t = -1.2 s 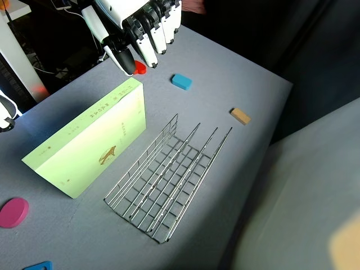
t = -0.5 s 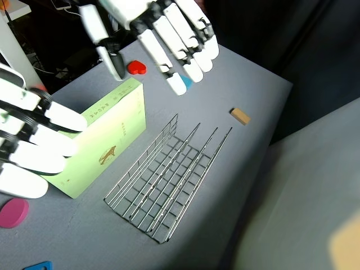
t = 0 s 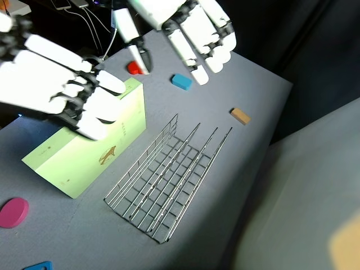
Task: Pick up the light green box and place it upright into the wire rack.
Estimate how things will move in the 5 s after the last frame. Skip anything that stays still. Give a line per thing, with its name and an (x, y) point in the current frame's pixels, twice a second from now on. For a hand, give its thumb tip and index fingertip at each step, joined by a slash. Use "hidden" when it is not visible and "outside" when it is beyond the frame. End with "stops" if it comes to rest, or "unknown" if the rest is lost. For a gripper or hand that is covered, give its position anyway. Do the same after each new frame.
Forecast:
light green box: (90, 138) (90, 138) (90, 138) (90, 138) (90, 138) (90, 138) (88, 138) (89, 131) (95, 123) (110, 115) (135, 115)
left robot hand: (70, 93)/(125, 88) (93, 84)/(155, 82) (93, 89)/(161, 94) (93, 93)/(166, 107) (84, 107)/(157, 120) (80, 113)/(141, 128) (83, 115)/(122, 124) (86, 104)/(124, 112) (90, 87)/(133, 93) (104, 74)/(150, 81) (129, 76)/(174, 87)
right robot hand: (147, 73)/(204, 83) (172, 71)/(225, 79) (181, 67)/(233, 73) (190, 62)/(241, 67) (188, 63)/(241, 68) stops

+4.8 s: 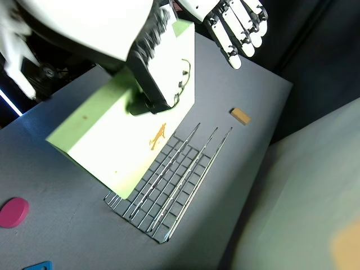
light green box: (129, 111) (145, 121) (147, 132) (145, 141) (146, 148) (149, 154) stops
left robot hand: (121, 70)/(168, 80) (141, 84)/(184, 96) (143, 100)/(184, 109) (143, 110)/(183, 119) (145, 120)/(182, 127) (148, 130)/(181, 137) (149, 135)/(180, 141) (147, 136)/(183, 143) (142, 134)/(192, 144) (141, 129)/(204, 141) (104, 124)/(188, 135)
right robot hand: (186, 63)/(238, 69) (186, 63)/(238, 69) (186, 63)/(237, 69) (184, 63)/(234, 69) (182, 64)/(231, 71) (180, 65)/(229, 73) (180, 69)/(229, 78) (181, 75)/(230, 86) (177, 86)/(225, 100) (163, 89)/(212, 107) (150, 89)/(200, 107)

